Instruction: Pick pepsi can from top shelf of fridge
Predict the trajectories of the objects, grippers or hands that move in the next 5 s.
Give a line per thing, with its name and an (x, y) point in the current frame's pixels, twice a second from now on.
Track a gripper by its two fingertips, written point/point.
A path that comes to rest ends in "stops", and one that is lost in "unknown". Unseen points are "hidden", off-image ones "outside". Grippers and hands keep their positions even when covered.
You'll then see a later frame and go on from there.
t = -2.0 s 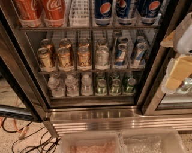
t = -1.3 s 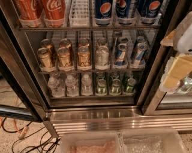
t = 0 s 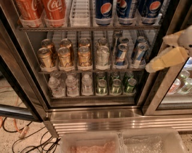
robot gripper: (147, 69)/(164, 39) (143, 66)/(161, 37) (135, 59)/(157, 33) (130, 49)/(157, 29) (125, 40)/(158, 25) (120, 39)/(157, 25) (115, 38)/(156, 25) (116, 37)/(157, 24) (116, 35)/(159, 23) (116, 34)/(160, 22) (116, 32)/(162, 19)

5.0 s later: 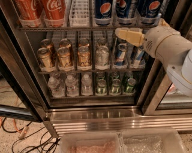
robot gripper: (116, 32)/(162, 19) (120, 28)/(164, 17) (125, 25)/(166, 14) (131, 22)/(165, 13) (134, 20)/(163, 13) (137, 17)/(162, 11) (141, 12)/(166, 7) (140, 12)/(164, 6) (139, 11)/(163, 6) stops

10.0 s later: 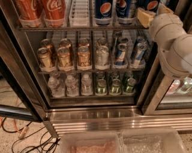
robot gripper: (139, 10)/(161, 5) (138, 10)/(162, 5) (137, 10)/(166, 6) (136, 10)/(166, 7) (137, 10)/(166, 7) (137, 10)/(166, 7) (137, 10)/(167, 6) (137, 8)/(167, 5) (138, 7)/(167, 3) (139, 5)/(167, 2) (141, 4)/(166, 1)

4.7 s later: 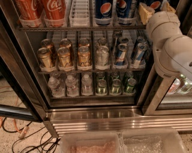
blue pepsi can: (152, 9) (153, 9) (152, 9) (152, 8) (153, 7) (153, 5) (154, 4) (154, 3) (155, 2) (156, 1) (157, 0)
robot gripper: (141, 5)/(166, 1) (142, 4)/(166, 1) (140, 4)/(165, 1) (140, 4)/(165, 0) (140, 3)/(165, 0) (140, 2)/(165, 0) (141, 0)/(166, 0) stops

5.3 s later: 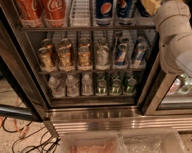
blue pepsi can: (158, 0) (161, 0) (163, 1) (168, 4) (175, 13) (178, 23) (179, 31) (180, 34) (181, 37) (178, 40) (173, 43)
blue pepsi can: (147, 6) (147, 6) (147, 6) (147, 6) (148, 7) (148, 7) (148, 7) (149, 8) (149, 8) (150, 9) (151, 10)
robot gripper: (143, 0)/(169, 0) (146, 0)/(172, 0) (149, 0)/(175, 0) (153, 2)/(180, 1) (162, 10)/(188, 4) (164, 20)/(191, 13) (166, 30)/(191, 22) (167, 34)/(191, 26) (168, 37)/(191, 29) (165, 40)/(191, 33) (160, 42)/(188, 38)

